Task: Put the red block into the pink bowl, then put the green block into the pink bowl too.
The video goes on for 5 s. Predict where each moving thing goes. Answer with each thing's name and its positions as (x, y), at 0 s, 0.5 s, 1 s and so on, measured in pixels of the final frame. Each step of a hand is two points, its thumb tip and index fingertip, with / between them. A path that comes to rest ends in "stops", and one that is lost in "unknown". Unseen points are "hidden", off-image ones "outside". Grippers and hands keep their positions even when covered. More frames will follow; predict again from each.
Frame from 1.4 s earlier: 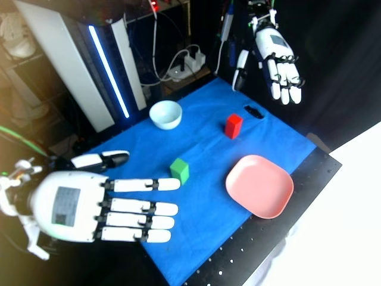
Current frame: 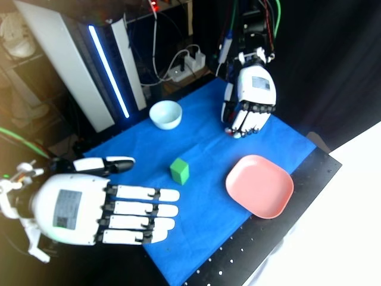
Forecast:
red block: (233, 126) (243, 124) (264, 142) (270, 187) stops
left robot hand: (133, 163)/(178, 195) (133, 163)/(179, 195) (136, 166)/(180, 195) (138, 168)/(182, 198) (139, 162)/(186, 184) (142, 154)/(191, 169) (157, 148)/(205, 159) (168, 155)/(210, 164) (171, 166)/(194, 168) (188, 158)/(214, 160) (222, 144)/(247, 143)
right robot hand: (225, 122)/(230, 131) (232, 122)/(235, 130) (252, 141)/(259, 149) (243, 154)/(271, 187) (238, 122)/(269, 143) (232, 92)/(267, 104) (232, 87)/(271, 95) stops

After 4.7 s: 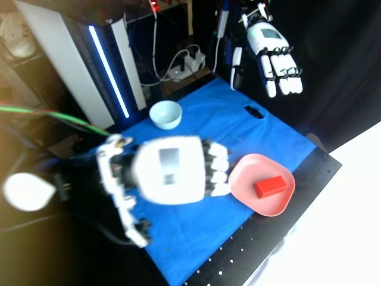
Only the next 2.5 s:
left robot hand: (195, 155)/(223, 156) (239, 137)/(263, 135) (243, 148)/(289, 147) (216, 131)/(291, 130) (174, 130)/(238, 134) (135, 136)/(179, 152)
right robot hand: (234, 89)/(272, 96) (232, 88)/(270, 95) (231, 89)/(269, 97) (231, 88)/(269, 94) (228, 84)/(266, 83) (225, 76)/(266, 67)

